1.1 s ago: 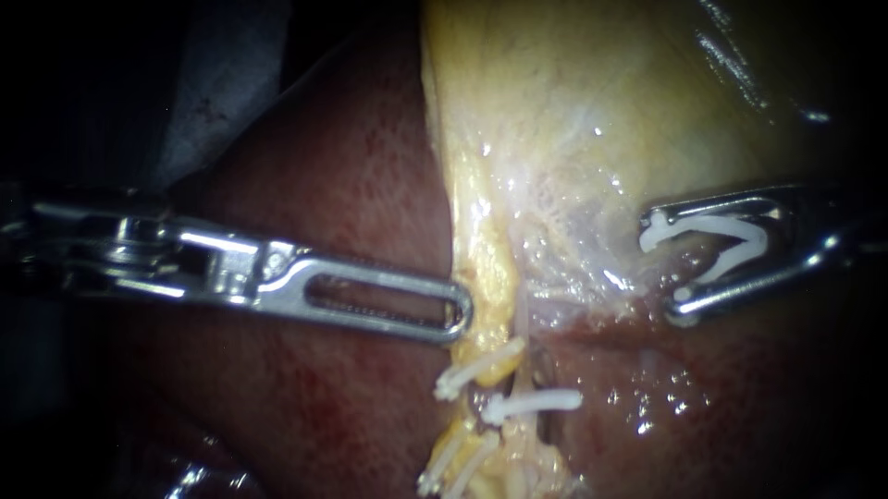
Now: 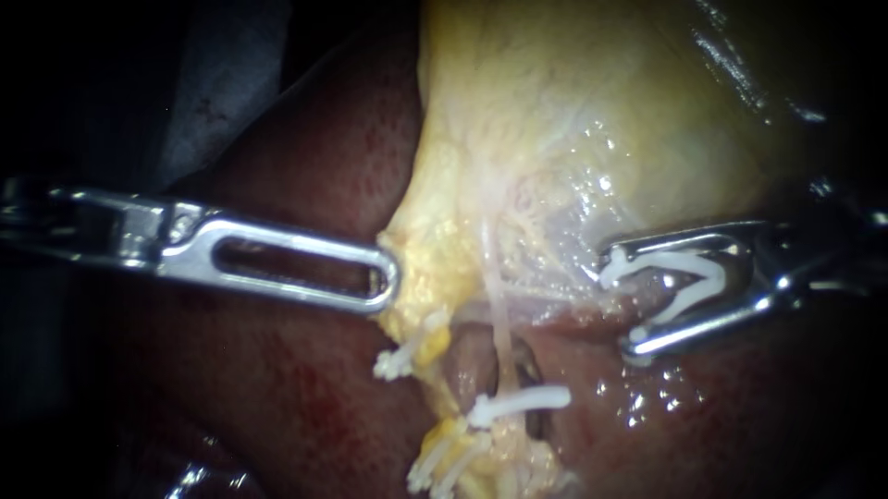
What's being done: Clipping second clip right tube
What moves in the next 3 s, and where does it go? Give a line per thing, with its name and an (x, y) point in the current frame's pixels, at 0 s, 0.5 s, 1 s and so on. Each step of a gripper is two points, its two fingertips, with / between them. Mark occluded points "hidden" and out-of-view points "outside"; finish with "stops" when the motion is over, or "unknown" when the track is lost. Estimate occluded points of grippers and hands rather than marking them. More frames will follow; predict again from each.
white surgical clip: (663, 287) (617, 326) (584, 359) (560, 361) (536, 364) (512, 366) (509, 367)
right gripper: (604, 255)/(624, 356) (560, 292)/(572, 385) (534, 328)/(545, 416) (512, 335)/(519, 412) (490, 341)/(494, 407) (468, 348)/(468, 403) (463, 357)/(465, 394)

